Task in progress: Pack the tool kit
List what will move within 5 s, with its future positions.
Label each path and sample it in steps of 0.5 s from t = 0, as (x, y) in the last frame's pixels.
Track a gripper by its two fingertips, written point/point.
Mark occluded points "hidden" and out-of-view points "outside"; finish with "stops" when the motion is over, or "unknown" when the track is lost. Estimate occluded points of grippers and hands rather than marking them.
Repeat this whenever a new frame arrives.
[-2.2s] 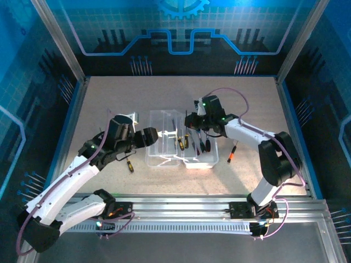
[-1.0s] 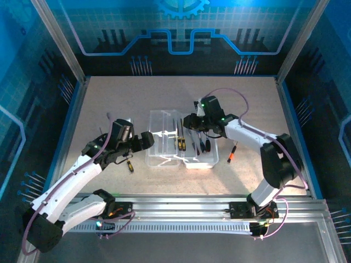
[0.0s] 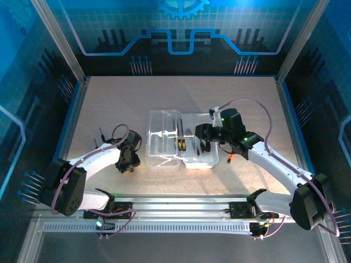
yellow and black screwdriver: (127, 159) (126, 159) (140, 146) (155, 133) (174, 130) (179, 130) (184, 130) (186, 130) (188, 135) stops
robot's left gripper: (127, 168)/(134, 165) (128, 167)/(131, 166) (128, 159)/(130, 159) (137, 139)/(138, 138) (171, 142)/(172, 142) (176, 144)/(177, 144) (176, 145)/(180, 146) (152, 133)/(172, 135) (127, 137)/(148, 134) stops
robot's right gripper: (195, 130)/(199, 130) (195, 130)/(199, 130) (195, 130)/(199, 130) (193, 129)/(197, 129) (186, 123)/(192, 125) (179, 123)/(184, 125) (179, 123)/(179, 123) (185, 120)/(185, 120) (186, 125)/(187, 125) (187, 126)/(189, 126) (189, 124)/(192, 124)

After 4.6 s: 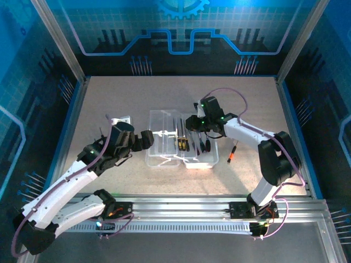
orange and black screwdriver: (233, 151) (233, 151) (233, 151) (233, 151) (232, 151) (229, 148) (217, 135) (174, 131) (165, 134) stops
robot's left gripper: (129, 139)/(149, 135) (129, 138)/(149, 135) (125, 145)/(144, 140) (126, 150)/(144, 143) (125, 155)/(143, 147) (124, 155)/(142, 148) (115, 156)/(133, 147) (107, 157)/(125, 148) (106, 154)/(125, 145) (108, 151)/(127, 143) (100, 148)/(118, 137)
robot's right gripper: (187, 125)/(189, 125) (191, 122)/(194, 122) (214, 134)/(224, 135) (227, 144)/(237, 147) (231, 150)/(236, 152) (231, 148)/(232, 149) (217, 133)/(218, 133) (170, 129)/(170, 129) (164, 132)/(168, 133) (164, 132)/(169, 132) (183, 129)/(193, 129)

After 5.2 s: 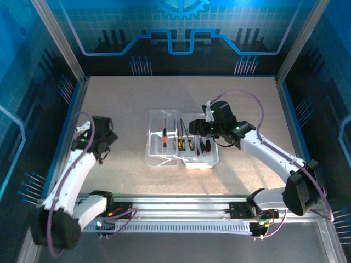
orange and black screwdriver: (98, 152) (98, 152) (98, 152) (97, 153) (95, 144) (129, 126) (156, 128) (171, 130) (170, 133) stops
robot's left gripper: (96, 148)/(109, 136) (92, 153)/(98, 143) (94, 154)/(102, 146) (95, 153)/(97, 151) (93, 143)/(94, 142) (127, 122)/(128, 122) (169, 125)/(169, 125) (171, 128)/(172, 128) (169, 132)/(169, 132) (165, 132)/(170, 132) (148, 122)/(160, 121)
robot's right gripper: (190, 128)/(198, 128) (204, 138)/(210, 139) (212, 134)/(219, 135) (216, 133)/(222, 135) (218, 136)/(225, 138) (217, 136)/(223, 138) stops

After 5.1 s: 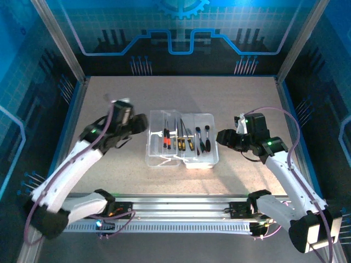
orange and black screwdriver: hidden hidden (104, 139) (104, 139) (104, 139) (104, 138) (104, 138) (104, 138) (105, 141) (113, 137) (132, 125)
robot's left gripper: (130, 124)/(144, 120) (98, 152)/(112, 141) (90, 139)/(99, 131) (100, 145)/(106, 139) (102, 143)/(104, 141) (101, 129)/(103, 126) (103, 139)/(108, 133) (103, 140)/(104, 138) (104, 140)/(105, 140) (111, 138)/(111, 138) (127, 125)/(128, 124)
robot's right gripper: (217, 138)/(224, 140) (194, 147)/(202, 148) (194, 146)/(203, 146) (199, 144)/(207, 145) (201, 144)/(209, 145) (201, 142)/(210, 143) (202, 141)/(211, 143) (204, 141)/(213, 142) (205, 141)/(214, 143) (205, 139)/(213, 141) (205, 143)/(213, 145)

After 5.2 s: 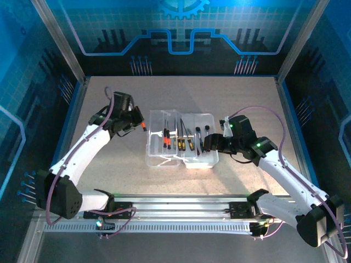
orange and black screwdriver: (141, 119) (163, 128) (175, 133) (173, 135) (172, 135) stops
robot's left gripper: (140, 119)/(141, 118) (173, 129)/(174, 129) (175, 134)/(176, 134) (172, 135)/(177, 134) (146, 126)/(162, 124) (127, 157)/(139, 152) (133, 157)/(141, 152) (140, 155)/(145, 152) (145, 154)/(149, 151) (148, 153)/(149, 152) (142, 151)/(142, 151)
robot's right gripper: (205, 142)/(213, 144) (204, 142)/(213, 144) (204, 142)/(213, 144) (203, 139)/(212, 141) (210, 130)/(221, 133) (222, 128)/(231, 133) (223, 140)/(230, 144) (222, 144)/(227, 147) (221, 146)/(226, 149) (220, 149)/(225, 152) (214, 151)/(218, 154)

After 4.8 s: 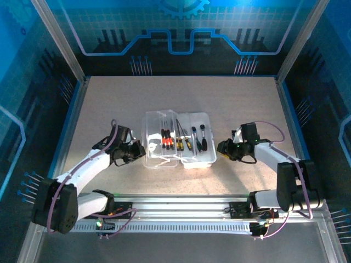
orange and black screwdriver: (163, 135) (165, 134) (172, 133) (178, 134) hidden hidden hidden hidden hidden hidden hidden
orange and black screwdriver: (166, 136) (169, 135) (175, 133) (181, 135) hidden hidden hidden hidden hidden hidden hidden
orange and black screwdriver: (169, 136) (172, 134) (178, 133) (185, 134) (185, 134) (185, 135) (185, 135) (185, 135) (186, 135) stops
robot's left gripper: (144, 153)/(145, 153) (139, 149)/(140, 149) (144, 141)/(146, 140) (168, 134)/(171, 134) (181, 137)/(187, 137) (184, 134)/(192, 133) (177, 131)/(194, 131) (165, 139)/(184, 140) (166, 139)/(180, 139) (164, 138)/(177, 137) (163, 137)/(174, 135)
robot's right gripper: (217, 150)/(222, 153) (209, 156)/(214, 158) (206, 156)/(211, 158) (200, 157)/(205, 159) (198, 158)/(203, 160) (198, 157)/(203, 159) (203, 152)/(209, 155) (203, 148)/(212, 152) (204, 143)/(212, 147) (201, 140)/(208, 145) (199, 136)/(204, 142)

